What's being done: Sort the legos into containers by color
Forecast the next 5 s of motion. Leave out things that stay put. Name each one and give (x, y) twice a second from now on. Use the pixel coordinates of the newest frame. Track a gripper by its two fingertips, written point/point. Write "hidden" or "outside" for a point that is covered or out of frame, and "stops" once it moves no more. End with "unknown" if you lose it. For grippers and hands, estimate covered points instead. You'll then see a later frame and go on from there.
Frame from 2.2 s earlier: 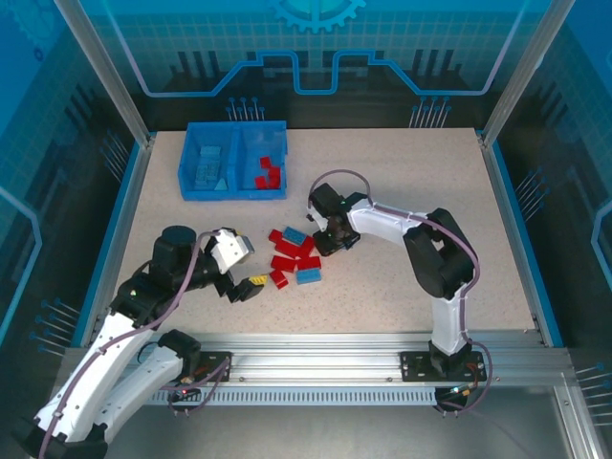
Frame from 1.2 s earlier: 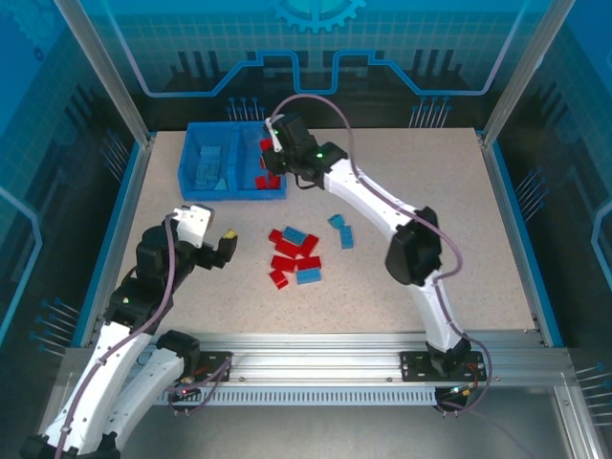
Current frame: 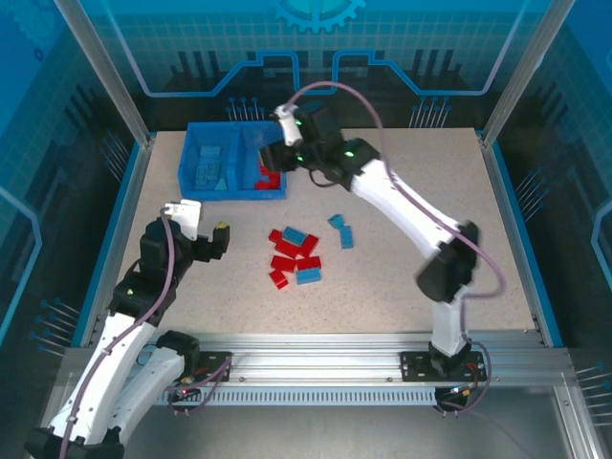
long blue lego brick: (346, 237) hidden hidden hidden hidden hidden hidden (200, 177) stops
robot's left gripper: (181, 218)/(221, 224) (258, 223)/(290, 220) (328, 240)/(355, 238) (337, 242)/(351, 242) (337, 231)/(347, 231) (244, 157)/(255, 154) (205, 156)/(216, 150) (202, 160)/(215, 150) (239, 202)/(260, 219) (251, 242)/(266, 279) (251, 242)/(265, 279)
robot's right gripper: (264, 155)/(280, 148) (366, 224)/(394, 221) (389, 251)/(423, 257) (382, 259)/(413, 262) (374, 258)/(402, 259) (373, 253)/(401, 254) (373, 254)/(401, 255) (368, 252)/(396, 253) (317, 246)/(345, 243) (296, 245)/(320, 243) (301, 247)/(319, 246)

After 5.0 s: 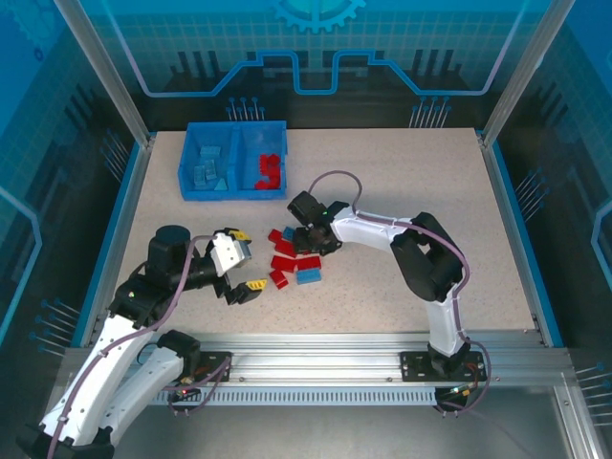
long red lego brick: (307, 245) (291, 215) (276, 184) (260, 154) (249, 165) hidden (253, 173) stops
robot's left gripper: (251, 242)/(265, 279) (250, 241)/(265, 279) (249, 241)/(264, 279) (215, 220)/(247, 245) (181, 212)/(221, 223) (182, 212)/(222, 222) (193, 208)/(223, 203) (295, 226)/(320, 213) (325, 229)/(348, 217) (326, 227)/(335, 223) (309, 186)/(319, 181)
robot's right gripper: (301, 247)/(319, 246) (312, 249)/(326, 248) (309, 233)/(316, 231) (259, 166)/(265, 164) (248, 175)/(255, 172) (248, 167)/(258, 163) (333, 178)/(357, 170) (380, 219)/(412, 224) (389, 223)/(421, 231) (386, 229)/(416, 236) (367, 230)/(394, 232)

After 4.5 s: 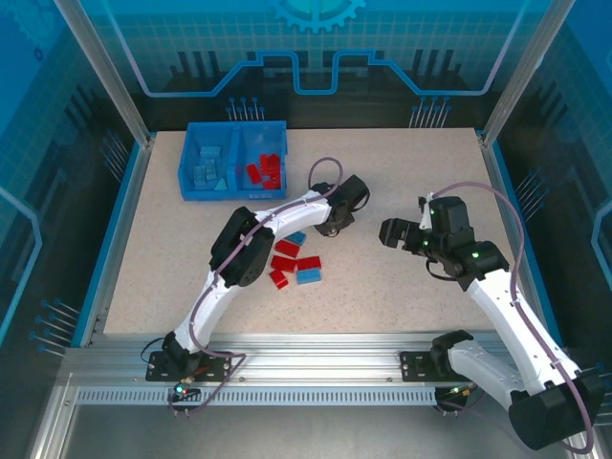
long blue lego brick: (295, 235) (295, 235) (295, 235) (295, 235) (295, 235) (295, 235) hidden hidden hidden (254, 174) (225, 161)
robot's left gripper: (326, 227)/(335, 223) (310, 187)/(321, 183) (208, 151)/(217, 145) (205, 148)/(217, 138) (206, 160)/(219, 149) (230, 203)/(254, 220) (232, 238)/(255, 269) (226, 235)/(252, 264) (223, 234)/(250, 262) (170, 223)/(210, 227) (148, 226)/(190, 221)
robot's right gripper: (386, 229)/(417, 236) (367, 230)/(394, 232) (363, 231)/(390, 232) (362, 236)/(390, 236) (347, 236)/(377, 235) (306, 247)/(328, 231) (289, 242)/(303, 227) (291, 240)/(302, 230) (293, 234)/(300, 229) (247, 174)/(255, 170) (222, 168)/(230, 165)

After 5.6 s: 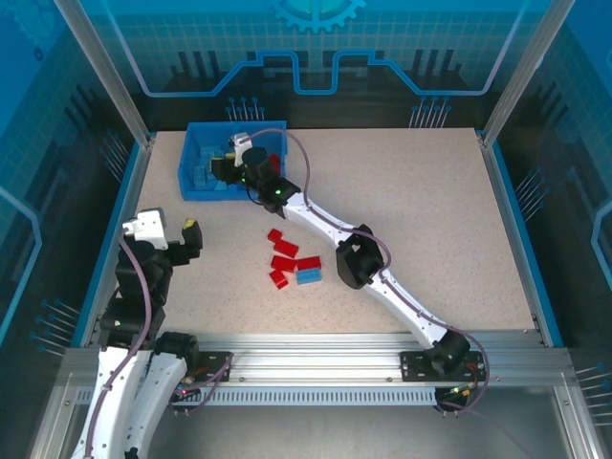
robot's left gripper: (146, 227)/(188, 221) (145, 227)/(187, 221) (172, 224)/(210, 220) (238, 238)/(267, 227) (264, 229)/(288, 227) (268, 233)/(281, 233) (268, 236)/(276, 236) (254, 173)/(263, 171) (248, 162)/(263, 158) (253, 175)/(270, 171) (259, 231)/(276, 229)
robot's right gripper: (213, 160)/(225, 157) (206, 152)/(224, 147) (256, 166)/(284, 146) (326, 260)/(353, 241) (332, 259)/(361, 242) (333, 259)/(362, 243) (332, 259)/(362, 244) (330, 254)/(361, 240) (338, 248)/(370, 235) (339, 249)/(371, 237) (332, 246)/(363, 235)

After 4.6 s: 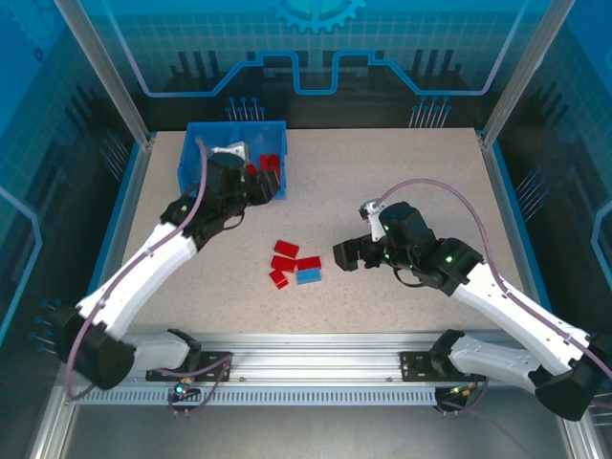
long red lego brick: (286, 249) hidden hidden hidden hidden hidden hidden hidden hidden (268, 153) (268, 153)
robot's left gripper: (255, 182)/(272, 178) (263, 235)/(281, 232) (272, 244)/(301, 247) (277, 245)/(296, 248) (274, 246)/(296, 249) (271, 233)/(292, 235) (242, 149)/(262, 143) (244, 139)/(267, 127) (271, 193)/(301, 192) (253, 274)/(286, 273) (263, 284)/(289, 273)

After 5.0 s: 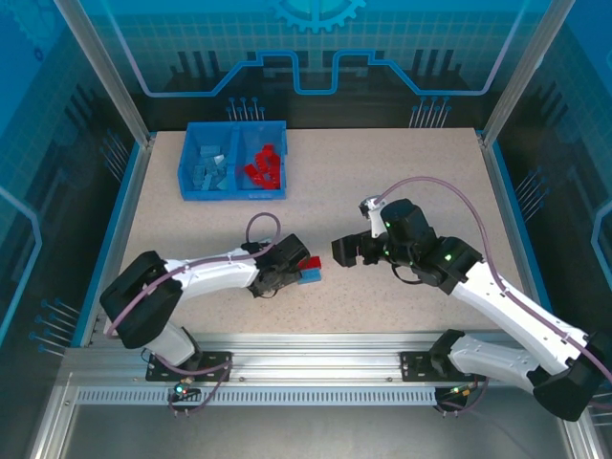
robot's left gripper: (263, 284)/(289, 273) (268, 284)/(278, 279) (257, 223)/(267, 218) (252, 147)/(261, 143) (245, 149)/(261, 143) (273, 212)/(293, 206) (286, 280)/(317, 274) (294, 280)/(316, 276) (294, 260)/(315, 256) (226, 185)/(244, 174) (203, 152)/(219, 134)
robot's right gripper: (336, 244)/(367, 234) (334, 247)/(365, 237) (321, 258)/(346, 242) (326, 254)/(353, 239) (334, 252)/(362, 237) (335, 247)/(365, 233) (348, 246)/(379, 233) (352, 246)/(383, 234) (344, 250)/(373, 237) (342, 251)/(371, 237) (348, 252)/(377, 239)

